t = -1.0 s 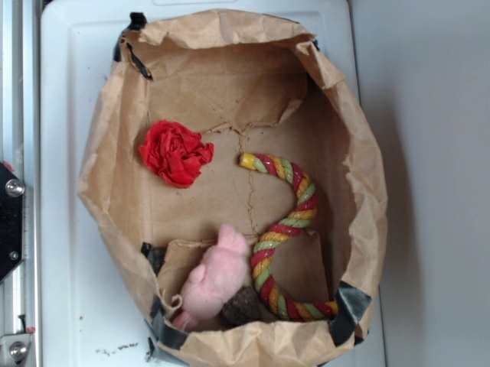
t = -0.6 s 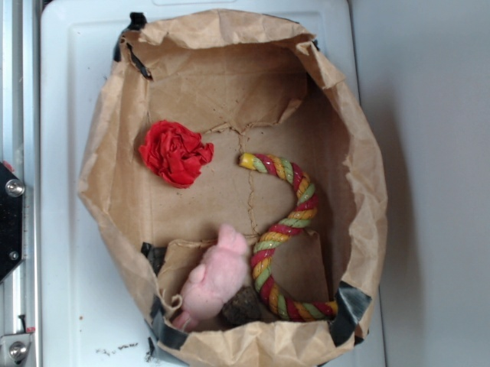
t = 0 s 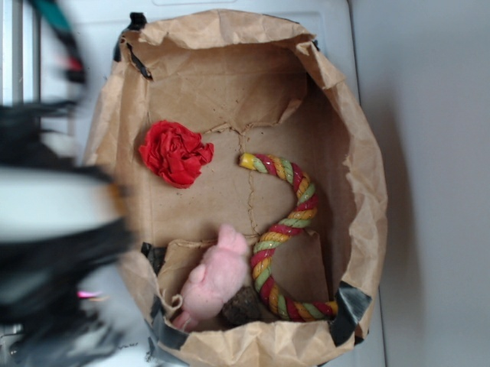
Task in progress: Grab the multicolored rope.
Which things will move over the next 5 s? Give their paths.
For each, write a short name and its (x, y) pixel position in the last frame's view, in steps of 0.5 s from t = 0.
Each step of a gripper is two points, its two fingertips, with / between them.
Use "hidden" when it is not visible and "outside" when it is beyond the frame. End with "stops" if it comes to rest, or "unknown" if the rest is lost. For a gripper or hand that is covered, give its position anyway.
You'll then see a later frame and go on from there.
black robot gripper: (65, 222)/(80, 268) (147, 227)/(167, 273) (154, 196)/(176, 245) (168, 182)/(191, 231) (234, 172)/(256, 222) (261, 177)/(284, 226) (256, 180)/(279, 228) (250, 180)/(273, 228) (245, 180)/(268, 228) (267, 192)/(287, 239) (251, 279)/(268, 322)

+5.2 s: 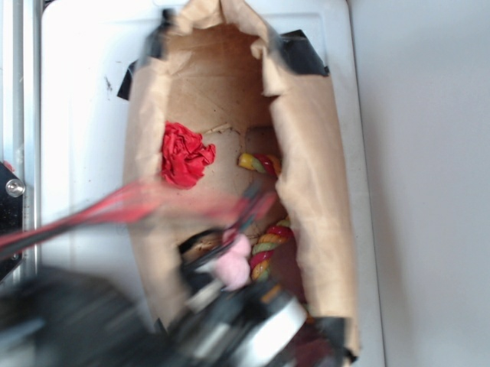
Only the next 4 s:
multicolored twisted rope: (283, 236) (278, 223) (278, 224) (276, 225) (274, 226) (268, 223) (261, 208) (254, 194) (245, 197)
pink plush bunny: (220, 282) (210, 283) (210, 283) (208, 283) (204, 284) stops
black robot gripper: (241, 321)/(256, 363) (280, 223)/(297, 263) (280, 226)/(295, 256) (277, 226)/(289, 250) (271, 223)/(282, 243) (264, 216)/(275, 237) (261, 197)/(273, 219) (259, 178)/(271, 201) (253, 176)/(266, 200)

